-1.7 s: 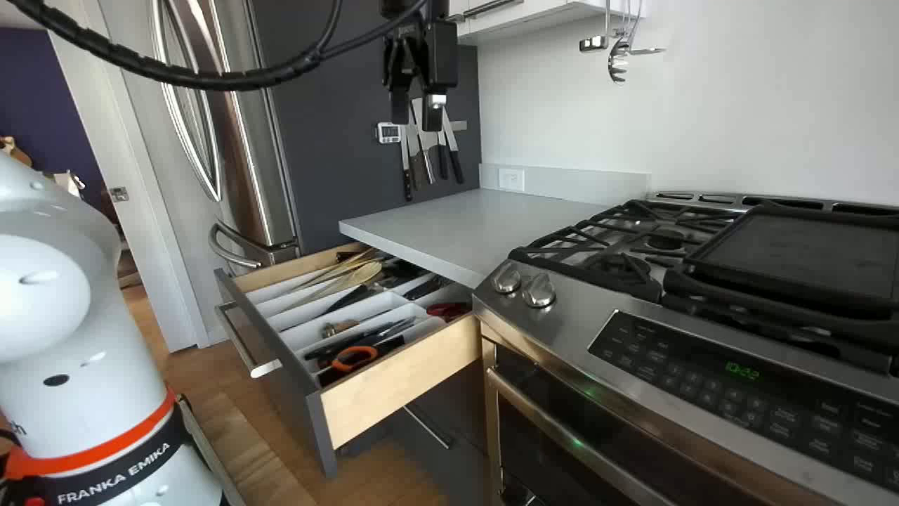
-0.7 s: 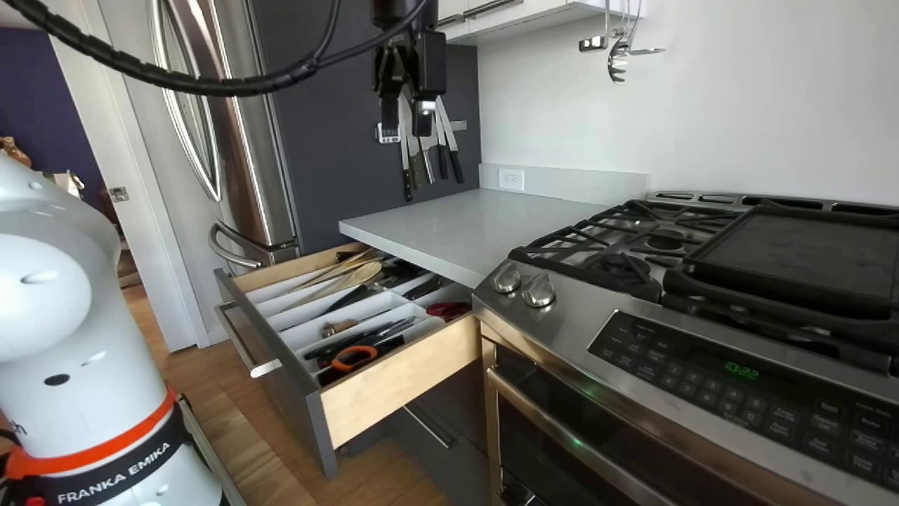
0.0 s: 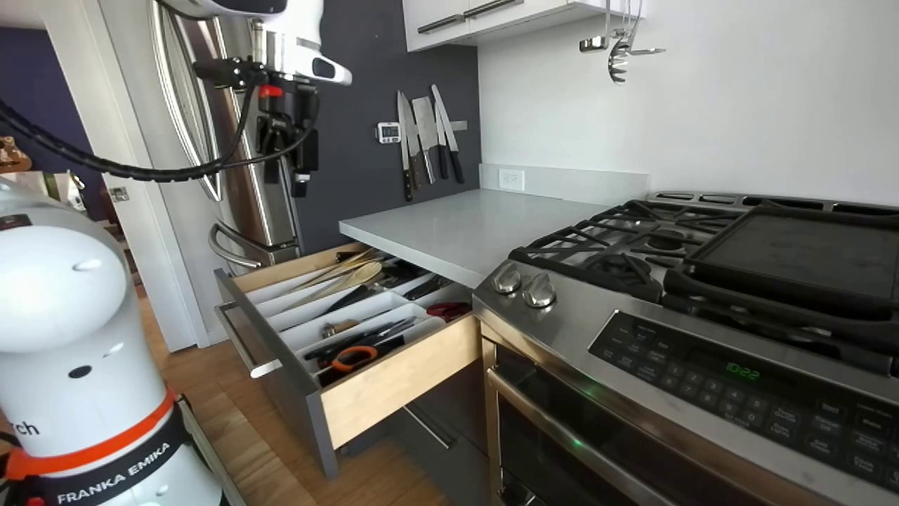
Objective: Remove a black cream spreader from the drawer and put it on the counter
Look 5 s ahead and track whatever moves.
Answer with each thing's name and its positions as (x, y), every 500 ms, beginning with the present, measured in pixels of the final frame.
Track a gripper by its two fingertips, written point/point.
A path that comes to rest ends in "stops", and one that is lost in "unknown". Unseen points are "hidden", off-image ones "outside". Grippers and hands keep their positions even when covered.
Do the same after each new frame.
gripper: (300, 197)/(274, 185) (292, 202)/(266, 189) (299, 214)/(272, 202) (314, 257)/(292, 244) (328, 274)/(308, 260) (328, 278)/(308, 264) (330, 288)/(313, 273) (331, 298)/(318, 287) (331, 303)/(321, 296) (334, 308)/(325, 301) (333, 309)/(325, 302)

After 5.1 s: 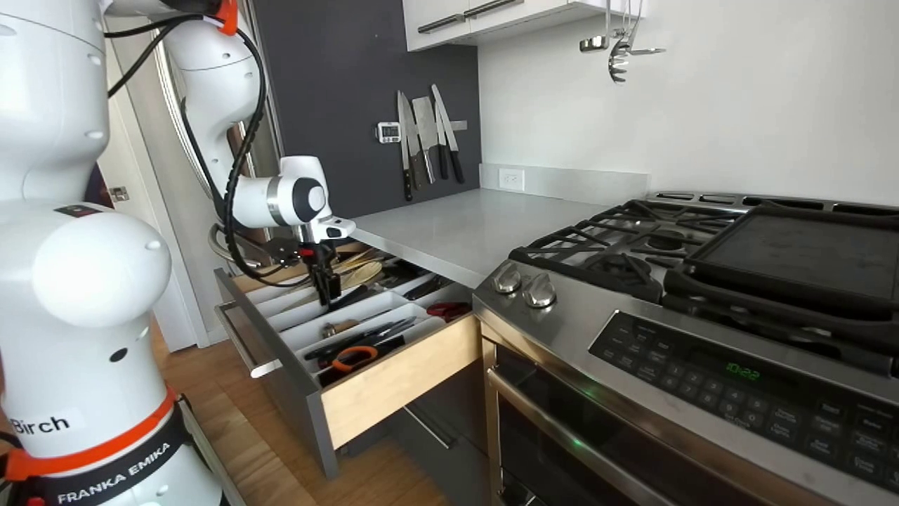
black cream spreader: (332, 311) (332, 311) (332, 311) (330, 309) (330, 298) (324, 289) (314, 275) (285, 256) (264, 234) (299, 215) (359, 206)
gripper: (334, 309)/(326, 303) (337, 313)/(329, 307) (335, 317)/(330, 312) (336, 313)/(331, 309) (337, 300)/(332, 295) (332, 293)/(328, 287) (327, 281)/(324, 275) (287, 263)/(284, 258) (276, 242)/(270, 236) (299, 223)/(292, 217) (373, 210)/(366, 207)

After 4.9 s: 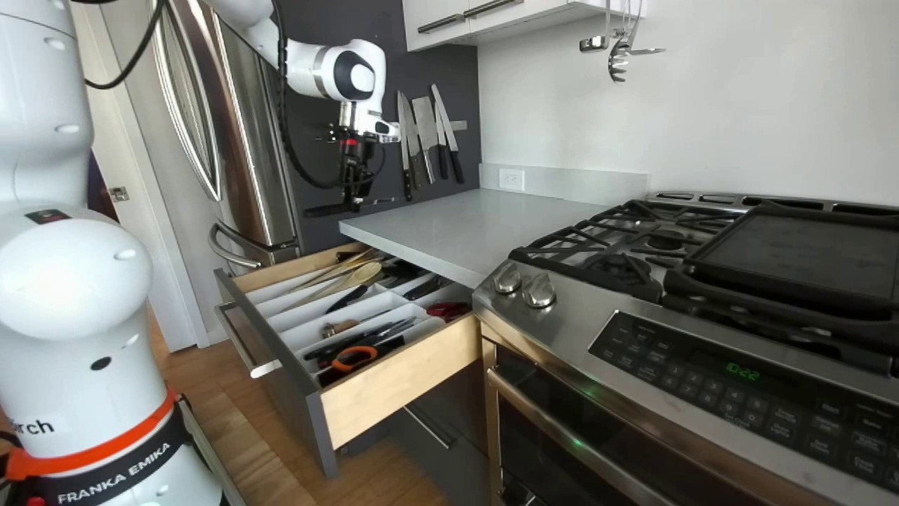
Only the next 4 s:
black cream spreader: (347, 207) (392, 203) (425, 203) (435, 213) (438, 225) stops
gripper: (354, 213)/(347, 209) (405, 207)/(399, 206) (434, 204)/(429, 202) (441, 221)/(437, 219) (443, 231)/(440, 229) (443, 231)/(440, 229) (439, 225)/(434, 222) (408, 204)/(392, 200) (369, 199)/(350, 195)

